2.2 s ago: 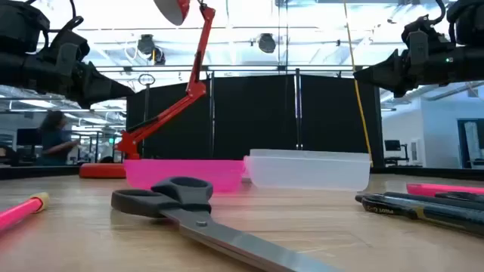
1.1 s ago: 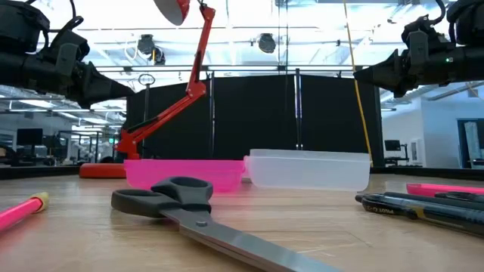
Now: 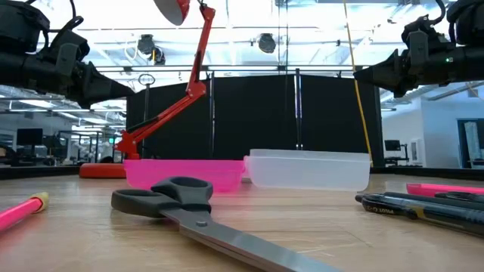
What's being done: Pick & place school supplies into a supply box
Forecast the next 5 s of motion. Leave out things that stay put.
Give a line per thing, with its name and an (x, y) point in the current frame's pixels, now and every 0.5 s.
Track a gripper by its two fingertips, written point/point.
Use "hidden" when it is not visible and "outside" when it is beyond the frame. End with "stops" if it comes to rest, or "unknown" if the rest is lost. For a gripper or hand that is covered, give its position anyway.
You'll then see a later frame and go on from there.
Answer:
robot's left gripper: (131, 94)/(131, 92) (131, 94)/(131, 92) (131, 94)/(131, 92) (131, 94)/(131, 92) (129, 70)/(128, 67) (130, 43)/(129, 40) (128, 63)/(123, 61) (73, 110)/(62, 112) outside (0, 135)/outside (1, 190)/outside
robot's right gripper: (354, 88)/(354, 88) (354, 88)/(354, 88) (354, 88)/(354, 88) (354, 87)/(354, 87) (354, 87)/(354, 87) (354, 92)/(354, 92) (354, 93)/(354, 93) (354, 74)/(354, 74) stops

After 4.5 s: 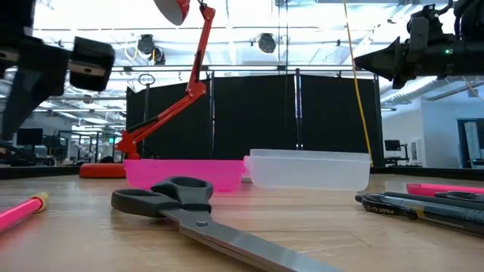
orange highlighter: hidden hidden hidden hidden (55, 115) (133, 121) (211, 127) (273, 132) hidden hidden hidden
robot's left gripper: (0, 135)/outside (1, 190)/outside outside outside (96, 82)/(91, 83) (236, 75)/(235, 76) (266, 124)/(265, 124) (267, 142)/(266, 143) (266, 151)/(265, 152) (266, 165)/(262, 168) (275, 143)/(259, 151)
robot's right gripper: (353, 73)/(353, 73) (353, 73)/(353, 73) (353, 76)/(353, 76) (353, 74)/(353, 74) (353, 74)/(353, 74) (353, 83)/(353, 83) (352, 82)/(352, 82) (351, 90)/(351, 90) (351, 90)/(351, 90) (351, 86)/(351, 86) (351, 86)/(351, 86)

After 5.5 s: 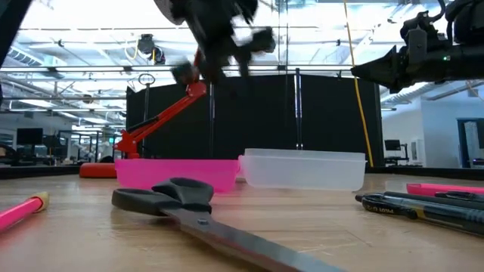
yellow highlighter: hidden hidden hidden hidden hidden hidden hidden hidden hidden (473, 183) (433, 153)
robot's left gripper: (250, 93)/(237, 100) (164, 23)/(164, 23) (121, 56)/(120, 56) (131, 84)/(130, 84) (141, 69)/(140, 69) (141, 67)/(140, 67) (141, 57)/(140, 57) (141, 59)/(140, 59) (141, 59)/(140, 59) (141, 62)/(140, 62) (141, 58)/(140, 58)
robot's right gripper: (351, 83)/(351, 83) (351, 84)/(351, 84) (351, 85)/(351, 85) (343, 54)/(343, 54) (385, 68)/(385, 68) (446, 100)/(450, 100) outside outside outside outside (475, 159)/(477, 160)

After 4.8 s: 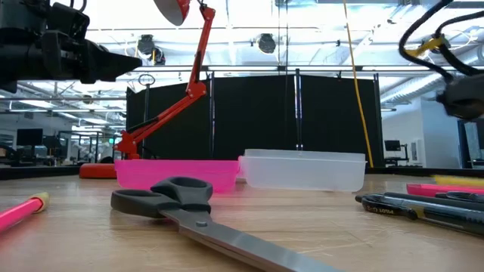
yellow highlighter: (464, 181) (386, 110) (294, 132) hidden hidden hidden hidden hidden hidden hidden hidden
pink highlighter: (446, 191) (446, 191) (446, 191) (446, 191) (446, 191) (446, 191) (446, 191) (446, 191) (446, 191) (449, 191) (451, 174)
robot's left gripper: (141, 61)/(140, 61) (141, 58)/(140, 58) (141, 60)/(140, 59) (141, 60)/(140, 60) (141, 60)/(140, 60) (141, 63)/(140, 62) (141, 65)/(140, 65) (141, 70)/(140, 70) stops
robot's right gripper: outside (382, 110)/(384, 111) (288, 133)/(290, 134) (279, 179)/(281, 180) (276, 156)/(290, 162) (382, 101)/(391, 105) (460, 104)/(460, 105) outside outside outside outside

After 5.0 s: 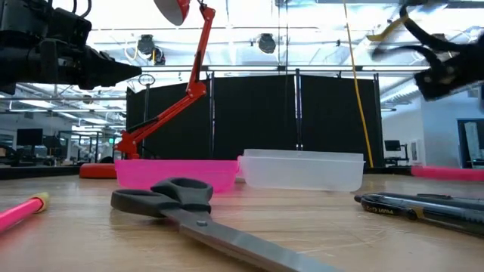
pink highlighter: (451, 174) (352, 79) (282, 127) hidden hidden hidden hidden hidden hidden hidden hidden
robot's left gripper: (141, 70)/(140, 69) (141, 68)/(140, 68) (141, 71)/(139, 71) (141, 72)/(139, 72) (141, 73)/(139, 72) (140, 71)/(138, 71) (139, 67)/(137, 67) (142, 67)/(141, 67) (138, 114)/(138, 115) (122, 102)/(122, 102) (152, 59)/(138, 56)
robot's right gripper: outside (356, 82)/(357, 83) (277, 126)/(278, 128) (265, 164)/(266, 165) (260, 159)/(273, 166) (284, 98)/(291, 104) (322, 38)/(322, 38) (337, 52)/(337, 52) (348, 73)/(348, 73) (348, 68)/(348, 68) (348, 62)/(348, 62)

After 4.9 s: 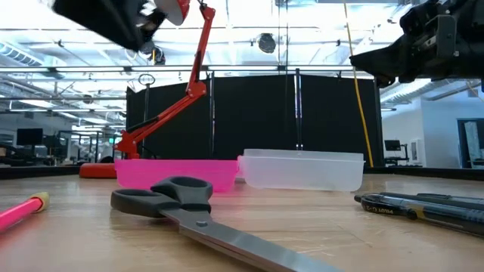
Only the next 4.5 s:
pink pen with yellow end: (20, 212) (20, 212) (20, 212) (20, 212) (20, 212) (14, 211) (41, 107) (105, 69) (180, 107) (256, 146)
robot's left gripper: (140, 50)/(130, 46) (131, 113)/(65, 119) (72, 116)/(6, 118) (65, 119)/outside (59, 203)/outside (33, 221)/(15, 224) (77, 144)/(72, 145) (212, 62)/(210, 64) (265, 125)/(263, 127) (258, 151)/(257, 151)
robot's right gripper: (348, 62)/(348, 62) (348, 65)/(348, 65) (348, 66)/(348, 66) (348, 68)/(348, 68) (348, 69)/(348, 69) (348, 71)/(348, 71) (348, 73)/(348, 73) (348, 73)/(348, 73) (348, 76)/(348, 76) (346, 86)/(346, 86)

